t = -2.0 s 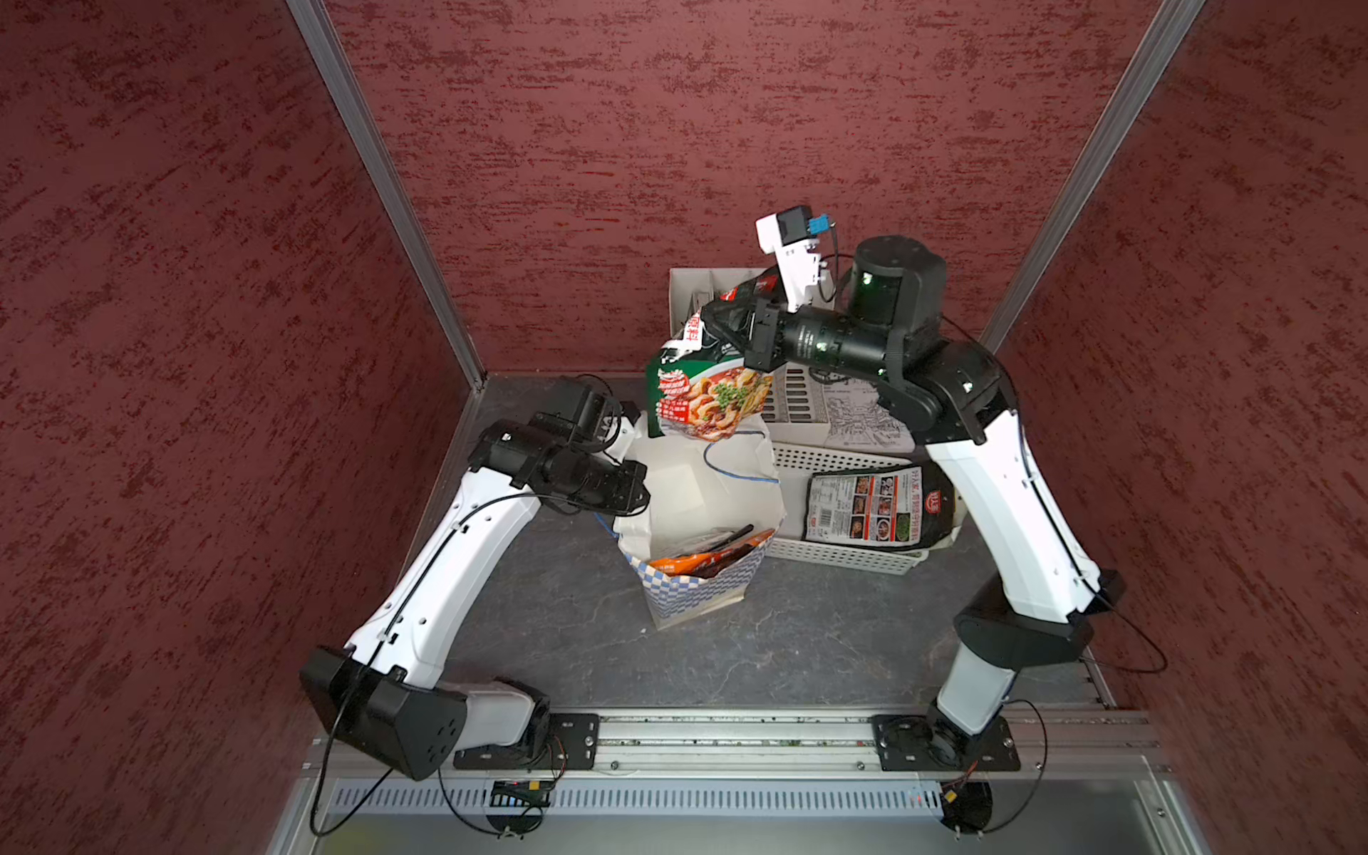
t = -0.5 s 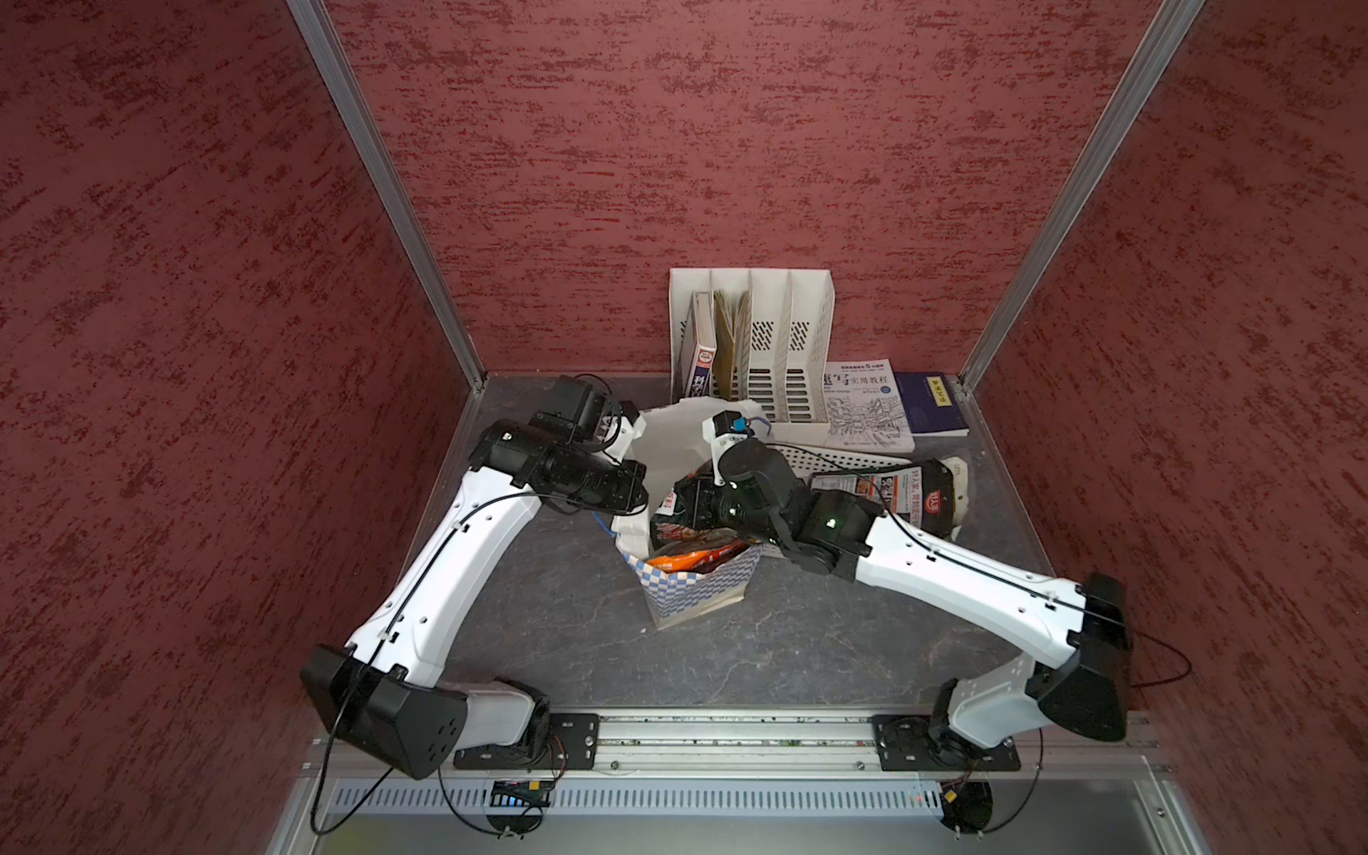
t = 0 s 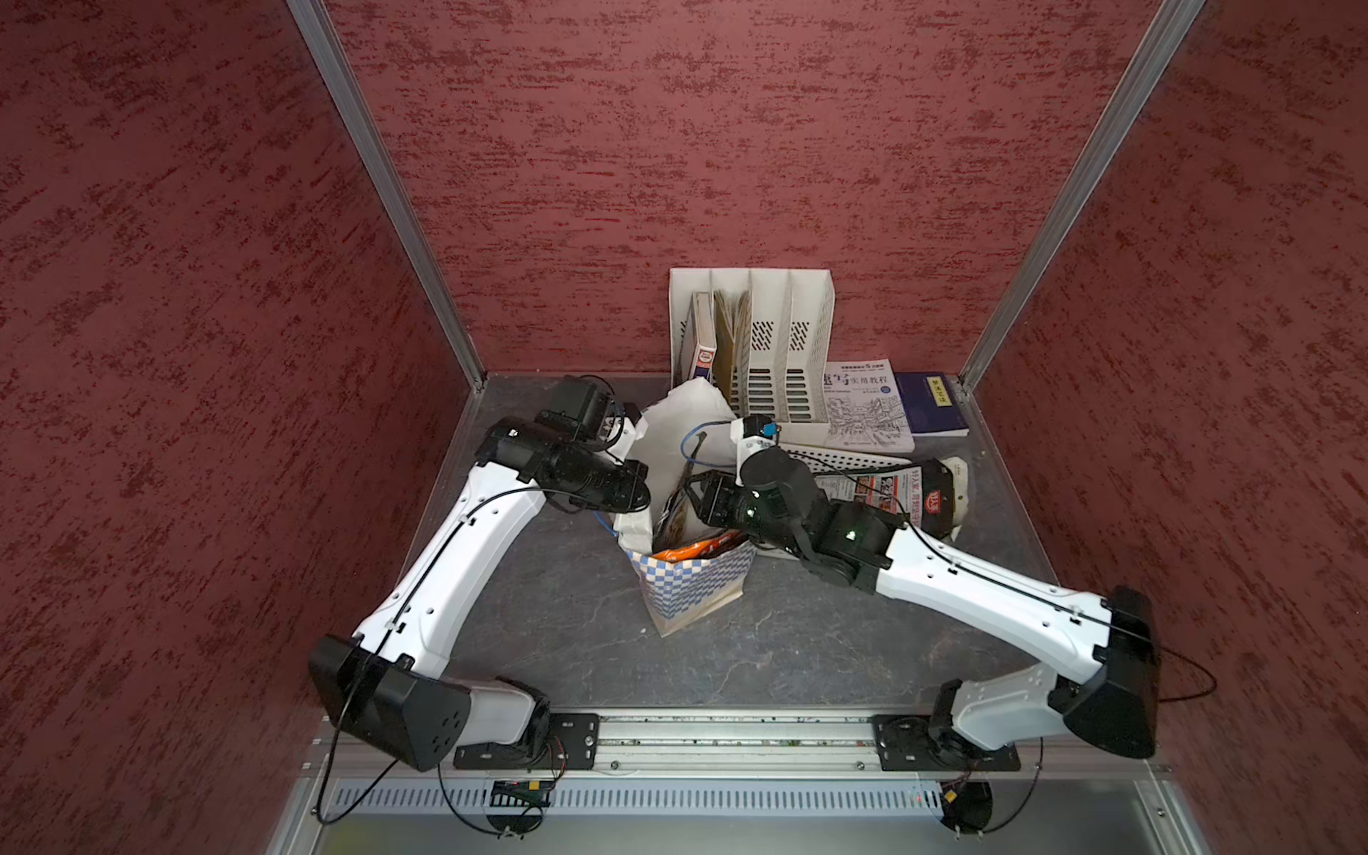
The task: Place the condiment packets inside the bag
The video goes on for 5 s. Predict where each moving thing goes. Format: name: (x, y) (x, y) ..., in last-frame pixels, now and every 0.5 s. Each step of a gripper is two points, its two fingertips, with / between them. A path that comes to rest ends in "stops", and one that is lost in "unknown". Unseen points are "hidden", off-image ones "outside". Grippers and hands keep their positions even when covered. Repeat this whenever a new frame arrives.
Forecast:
dark green and black condiment packet: (678, 511) (675, 509) (665, 481) (663, 481) (663, 481) (663, 481) (660, 481) hidden hidden (660, 481) (660, 481)
dark green and black condiment packet: (879, 507) (879, 507) (879, 507) (879, 507) (878, 507) (875, 506) (862, 500) (877, 493) (891, 488) (904, 483) (797, 378)
robot's left gripper: (646, 500)/(647, 500) (649, 500)/(650, 500) (567, 477)/(618, 461) (573, 438)/(610, 413) (613, 427)/(658, 417) (575, 419)/(634, 416) (585, 427)/(641, 429) (741, 430)/(796, 477) (878, 480)/(918, 534) (887, 472)/(896, 480) (855, 423)/(856, 424)
robot's right gripper: (687, 480)/(703, 483) (746, 431)/(779, 436) (894, 464)/(938, 476) (908, 485)/(954, 497) (920, 487)/(964, 505) (919, 480)/(957, 497) (926, 473)/(927, 473) (926, 456)/(927, 457) (934, 437)/(934, 437) (940, 439)/(940, 439) (986, 440)/(1018, 454)

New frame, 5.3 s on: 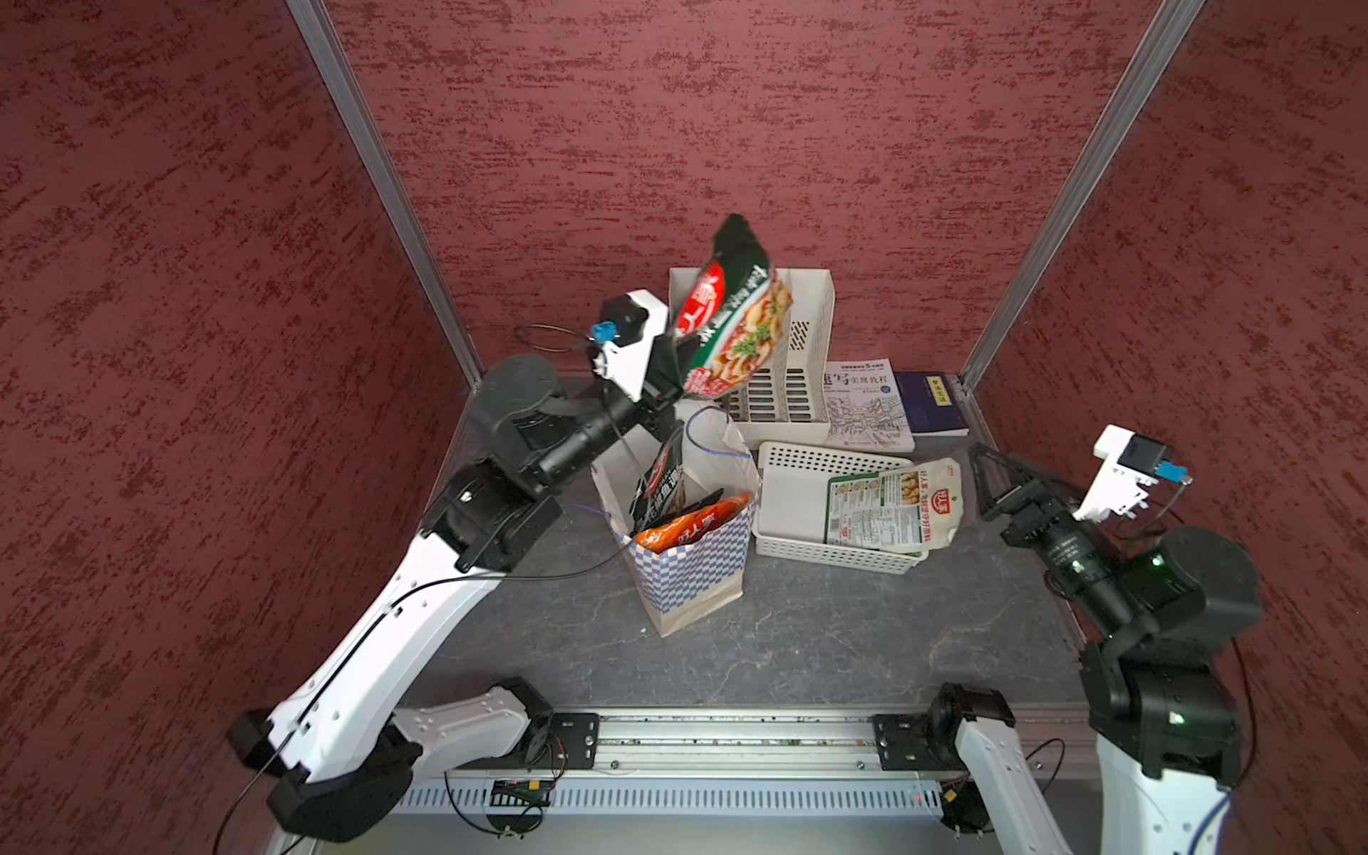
dark green and black condiment packet: (733, 314) (642, 355) (645, 392) (631, 391) (646, 442) (656, 452) (656, 447) (639, 464) stops
robot's left gripper: (700, 338)/(700, 339) (629, 405)/(630, 405) (623, 405)/(624, 405) (607, 408)/(607, 409) (620, 456)/(621, 457) (633, 452)/(633, 453) (634, 444)/(636, 447) (592, 398)/(643, 426) (568, 395)/(624, 403) (578, 419)/(630, 427) (579, 425)/(631, 432)
robot's right gripper: (973, 445)/(1006, 456) (961, 447)/(992, 459) (957, 449)/(988, 461) (953, 454)/(984, 465) (947, 460)/(977, 472) (946, 461)/(977, 472) (949, 467)/(982, 483) (936, 479)/(969, 500) (947, 496)/(989, 520) (944, 504)/(976, 524) (939, 484)/(973, 505)

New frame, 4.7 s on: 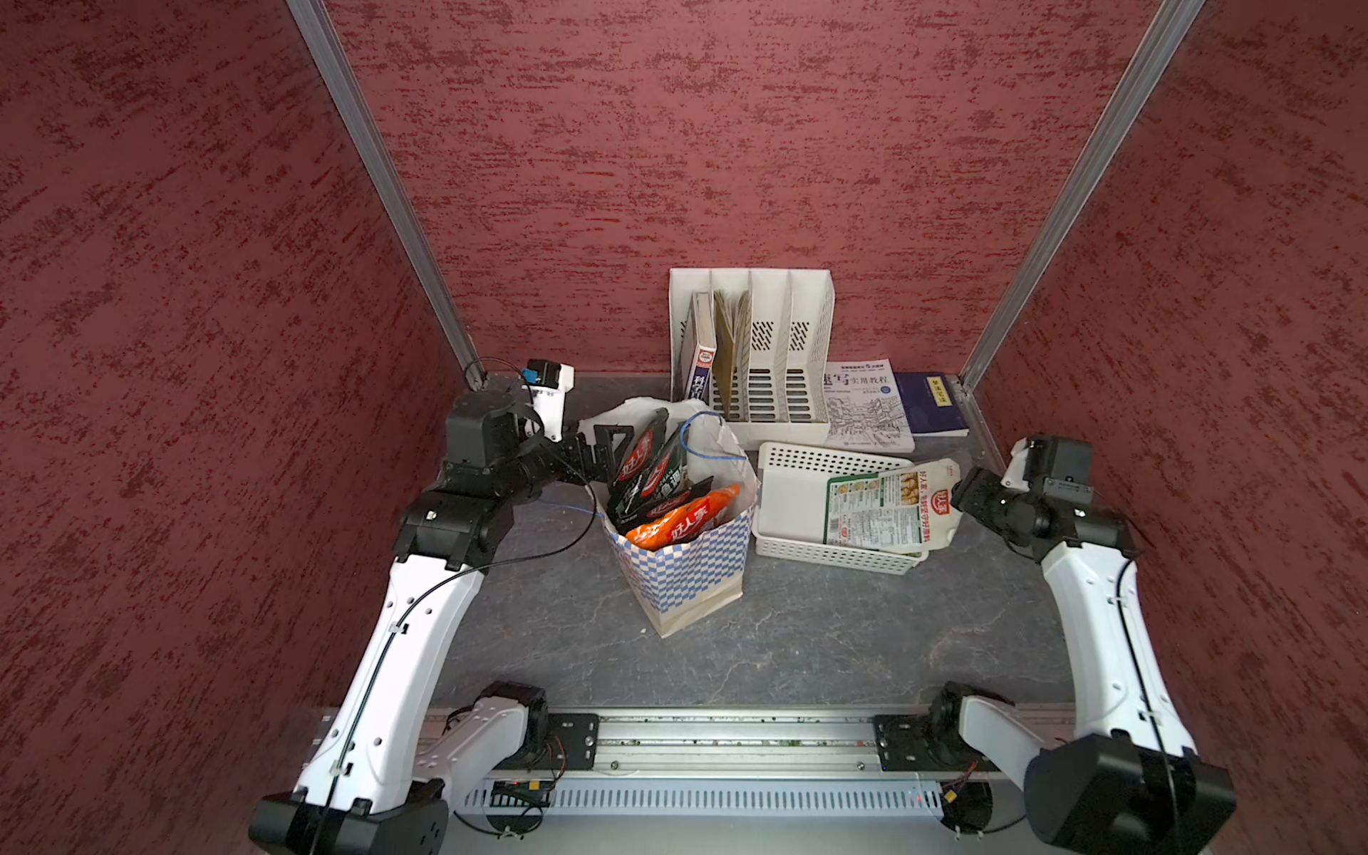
cream and green condiment packet: (893, 507) (893, 507) (889, 507) (891, 489) (919, 463) (936, 462) (947, 483) (750, 355) (622, 361) (621, 399) (631, 405)
robot's left gripper: (579, 424)/(631, 431) (579, 430)/(631, 437) (577, 432)/(629, 441) (638, 436)/(689, 469) (826, 461)/(869, 521) (904, 439)/(938, 483) (934, 460)/(934, 461) (717, 371)/(718, 371) (600, 373)/(601, 373) (592, 421)/(593, 421) (596, 418)/(597, 419)
robot's right gripper: (956, 488)/(991, 509) (938, 487)/(971, 508) (936, 496)/(958, 512) (940, 476)/(940, 476) (953, 425)/(953, 425) (961, 426)/(961, 426) (970, 430)/(970, 432) (984, 431)/(995, 443) (972, 431)/(984, 445) stops

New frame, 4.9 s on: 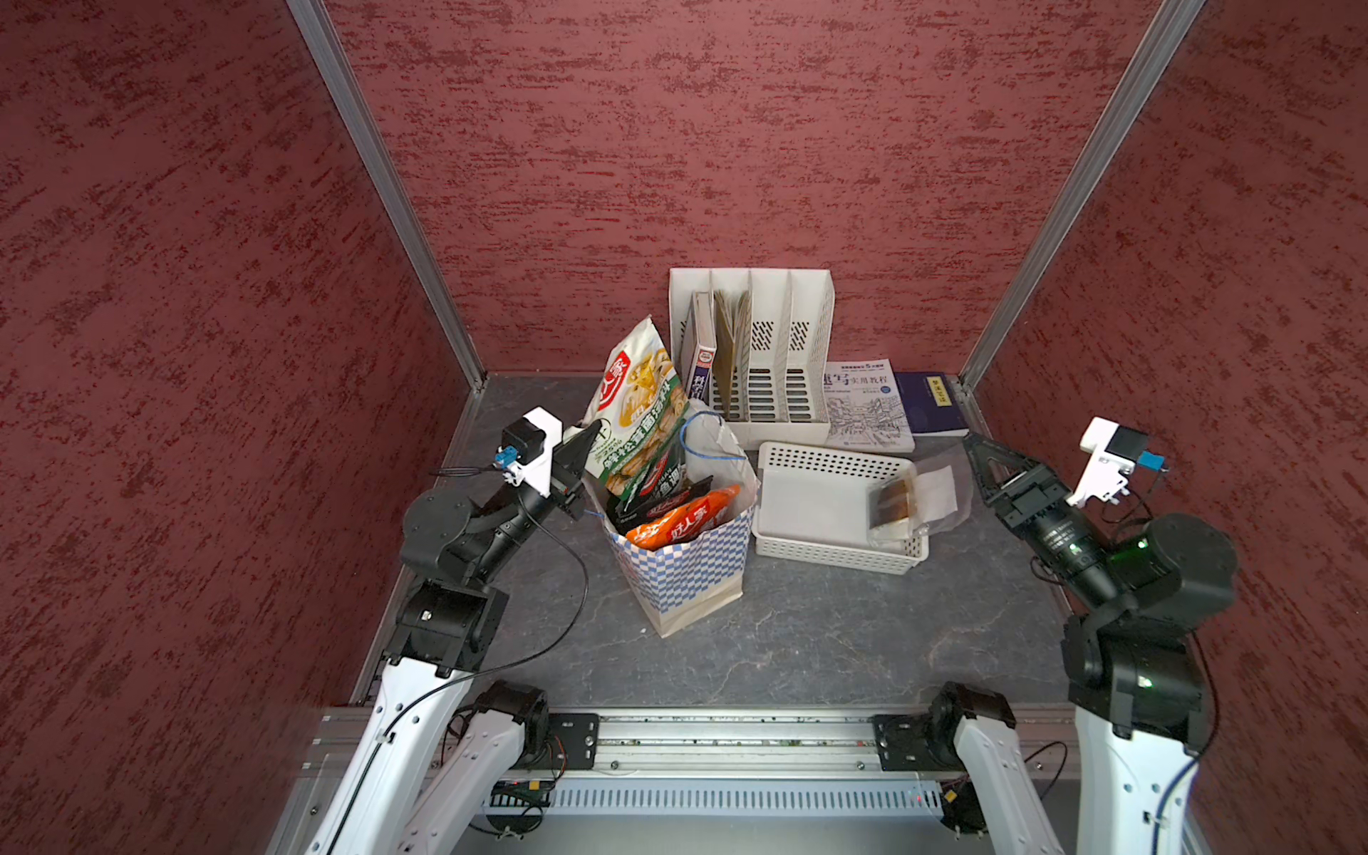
cream and green condiment packet: (633, 406) (626, 400) (626, 395) (626, 391) (629, 403) (634, 429) (652, 483) stops
clear plastic condiment packet: (919, 498) (919, 498) (919, 498) (919, 498) (919, 498) (919, 498) (919, 498) (919, 498) (928, 491) (951, 474) (861, 402)
robot's left gripper: (598, 421)/(598, 421) (586, 414)/(587, 414) (580, 406)/(580, 406) (584, 407)/(585, 407) (594, 415)/(594, 415) (607, 431)/(608, 432) (584, 430)/(634, 462) (566, 380)/(622, 396) (560, 420)/(615, 427) (528, 444)/(588, 439) (527, 449)/(580, 435)
robot's right gripper: (966, 434)/(978, 449) (965, 435)/(978, 450) (961, 438)/(973, 454) (956, 441)/(969, 457) (956, 442)/(969, 458) (956, 445)/(970, 459) (949, 453)/(965, 471) (943, 476)/(986, 507) (931, 497)/(959, 520) (936, 480)/(937, 481) (879, 390)/(880, 390)

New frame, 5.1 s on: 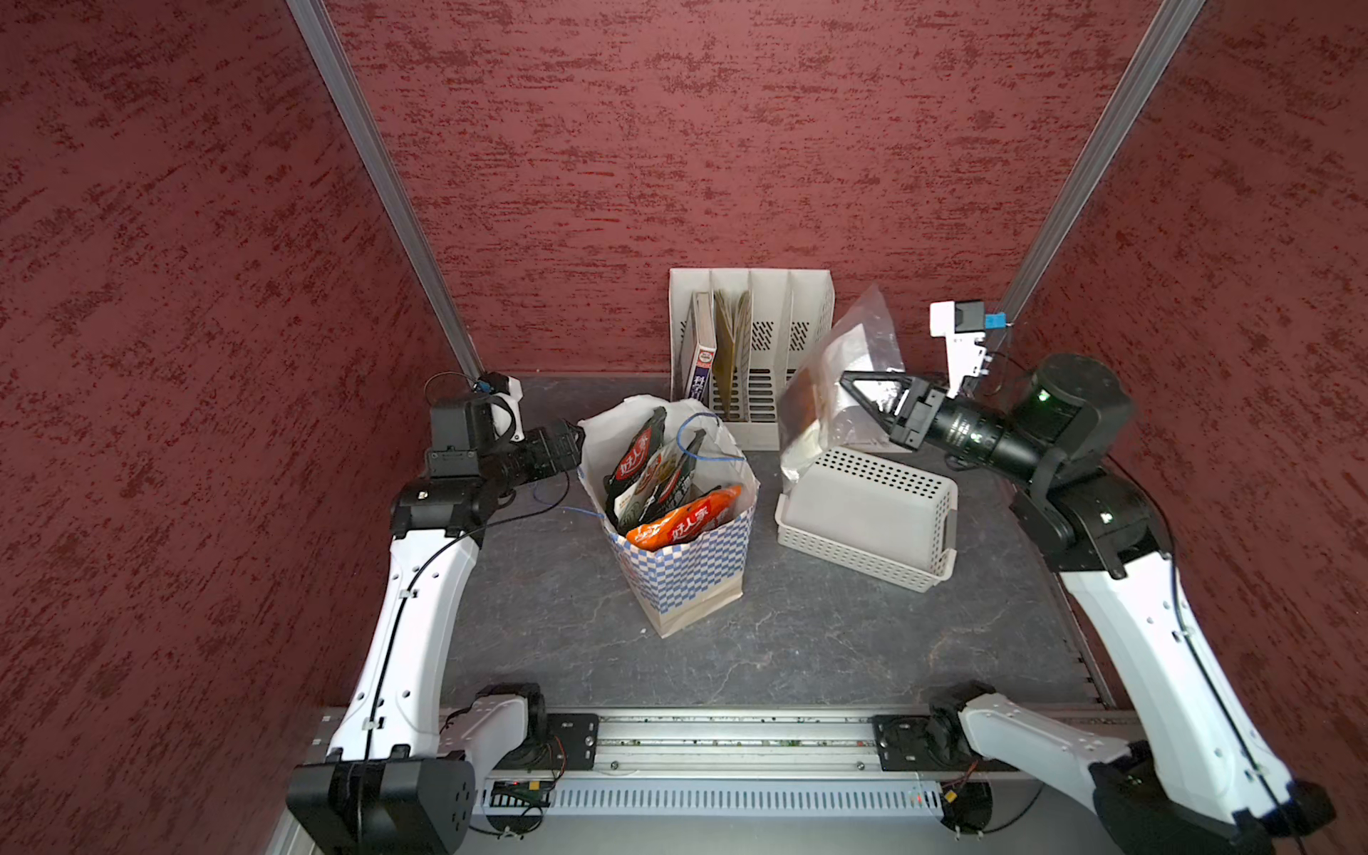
clear plastic condiment packet: (838, 385) (680, 374) (623, 401) (637, 409) (637, 410) (635, 436) hidden hidden hidden hidden hidden
robot's left gripper: (530, 448)/(582, 433) (540, 453)/(575, 441) (541, 461)/(565, 452) (558, 458)/(558, 458) (561, 455)/(562, 455) (563, 455)/(564, 454) (518, 433)/(568, 416) (432, 454)/(479, 420) (507, 467)/(559, 455) (536, 484)/(587, 483) (527, 478)/(578, 473)
robot's right gripper: (845, 375)/(846, 375) (654, 357)/(655, 357) (602, 384)/(602, 385) (632, 376)/(633, 376) (624, 381)/(625, 382) (616, 406)/(625, 410) (629, 392)/(670, 397) (917, 407)/(981, 416) (885, 499)/(936, 500) (871, 474)/(920, 473) (864, 477)/(912, 476)

